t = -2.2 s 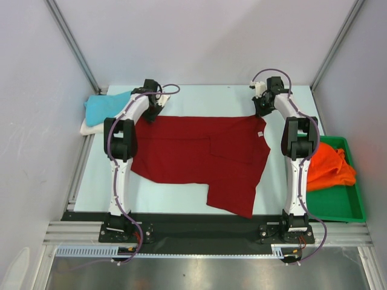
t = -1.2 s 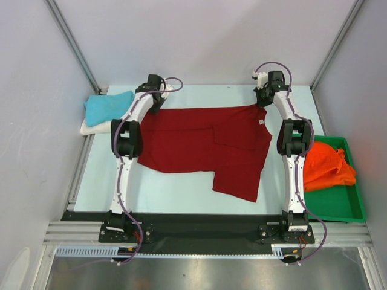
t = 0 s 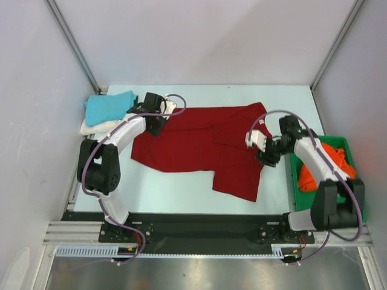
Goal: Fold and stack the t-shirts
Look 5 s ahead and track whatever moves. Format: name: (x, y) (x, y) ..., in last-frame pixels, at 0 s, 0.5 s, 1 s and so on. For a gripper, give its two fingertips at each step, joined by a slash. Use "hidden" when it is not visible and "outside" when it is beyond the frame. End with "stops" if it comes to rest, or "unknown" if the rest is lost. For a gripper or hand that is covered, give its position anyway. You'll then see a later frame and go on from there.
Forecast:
dark red t-shirt: (209, 145) (209, 145) (209, 145) (209, 145) (209, 145) (209, 145) (209, 145) (209, 145) (208, 143) (206, 140) (205, 137)
robot's left gripper: (154, 131)/(157, 134) (151, 131)/(160, 137) (149, 131)/(159, 137) (146, 130)/(156, 136) (141, 138)/(149, 141) (146, 145)/(152, 148) (144, 146)/(149, 148) (146, 151)/(146, 151) (145, 146)/(145, 146) (140, 147)/(140, 147) (133, 148)/(133, 148)
robot's right gripper: (260, 163)/(261, 154) (261, 204)/(256, 193) (256, 203)/(251, 194) (255, 202)/(253, 199) (255, 198)/(255, 198) (255, 197)/(255, 197) (255, 197)/(255, 197) (255, 197)/(255, 197) (255, 182)/(255, 182) (258, 163)/(258, 163) (264, 152)/(264, 152)

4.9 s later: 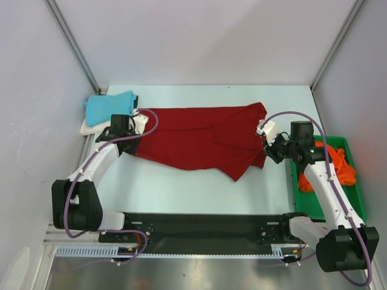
dark red t-shirt: (205, 138) (204, 135) (203, 132) (202, 129) stops
robot's left gripper: (134, 149)/(134, 149) (130, 146)/(130, 146) (132, 132)/(132, 132) (134, 126)/(134, 126) (129, 123)/(135, 126) (147, 127)/(153, 131) (145, 138)/(150, 141) stops
robot's right gripper: (264, 152)/(264, 152) (266, 147)/(266, 147) (263, 129)/(263, 129) (257, 106)/(257, 106) (252, 105)/(257, 101) (242, 120)/(247, 115) (238, 134)/(241, 130) (234, 138)/(236, 133) (234, 135)/(235, 133) (233, 129)/(234, 129) (227, 113)/(227, 113)

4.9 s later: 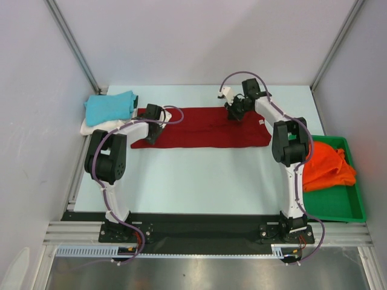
dark red t-shirt: (202, 127) (202, 127) (202, 127) (202, 127) (202, 127) (202, 128) (201, 133) (201, 138) (201, 140) (203, 141) (204, 142)
robot's left gripper: (145, 138)/(150, 141) (145, 138)/(150, 141) (145, 139)/(152, 147) (133, 140)/(138, 148) (137, 144)/(141, 151) (138, 147)/(138, 147) (138, 167)/(138, 167) (146, 181)/(146, 181) (148, 186)/(148, 186) (155, 192)/(155, 192) (162, 192)/(162, 192)
robot's right gripper: (228, 118)/(228, 118) (224, 115)/(227, 111) (239, 120)/(242, 116) (235, 125)/(239, 120) (234, 131)/(238, 126) (236, 130)/(239, 125) (255, 126)/(260, 124) (251, 117)/(256, 115) (247, 120)/(253, 118) (240, 113)/(248, 110) (238, 107)/(247, 105)

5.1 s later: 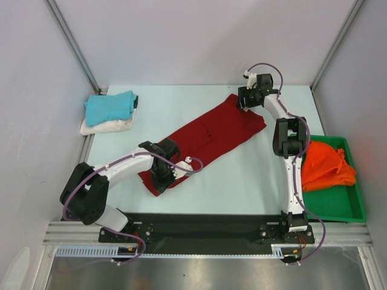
robot's left gripper: (162, 192)/(162, 192) (163, 192)/(163, 192) (163, 192)/(163, 192) (174, 192)/(174, 192) (180, 189)/(180, 189) (178, 192)/(178, 192) (177, 191)/(177, 191) (178, 190)/(178, 190) (179, 189)/(179, 189) (179, 189)/(179, 189) (186, 191)/(186, 191)
robot's right gripper: (238, 106)/(247, 104) (235, 106)/(244, 105) (234, 113)/(243, 113) (228, 100)/(237, 102) (224, 97)/(232, 99) (242, 106)/(252, 107) (253, 113)/(260, 114) (258, 115)/(258, 115) (257, 113)/(263, 114) (260, 117)/(260, 117) (261, 108)/(261, 108)

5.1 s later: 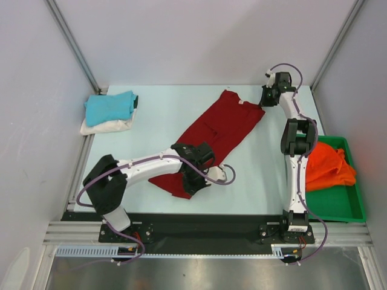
dark red t-shirt: (209, 143) (215, 147) (218, 149) (219, 149) (220, 149) (220, 149) (220, 149) (220, 149) (220, 149) (220, 145) (221, 136)
robot's left gripper: (193, 195)/(193, 195) (217, 197)/(217, 197) (230, 202)/(230, 202) (241, 193)/(241, 200) (220, 155)/(227, 169) (170, 173)/(181, 171) (175, 190)/(183, 186) (182, 196)/(189, 194) (188, 197)/(192, 196) (190, 190)/(190, 190) (194, 159)/(194, 159)
robot's right gripper: (260, 106)/(260, 106) (248, 95)/(248, 95) (242, 85)/(242, 85) (238, 82)/(244, 82) (256, 84)/(267, 86) (241, 170)/(249, 173) (235, 195)/(245, 198) (235, 200)/(244, 203) (238, 202)/(241, 203) (237, 195)/(237, 195) (241, 172)/(241, 172)

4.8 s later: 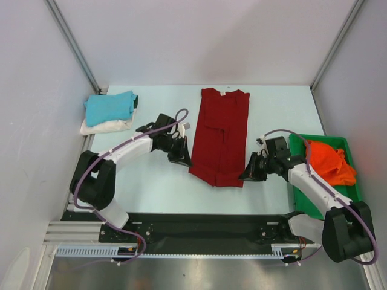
dark red t-shirt: (221, 138) (221, 132) (221, 128) (221, 127) (221, 127) (221, 127) (221, 127) (221, 127) (222, 121) (223, 119) (223, 129)
robot's left gripper: (192, 166)/(192, 166) (196, 147)/(196, 147) (198, 133)/(198, 133) (189, 124)/(200, 123) (181, 146)/(192, 144) (188, 156)/(196, 153) (191, 157)/(197, 155) (194, 157)/(194, 157) (196, 144)/(196, 144) (196, 135)/(196, 135) (195, 139)/(195, 139)
robot's right gripper: (240, 179)/(240, 179) (241, 160)/(241, 160) (240, 142)/(240, 142) (239, 132)/(244, 135) (246, 157)/(253, 161) (245, 161)/(250, 166) (243, 161)/(247, 165) (243, 162)/(243, 162) (245, 147)/(245, 147) (247, 139)/(247, 139) (245, 156)/(245, 156)

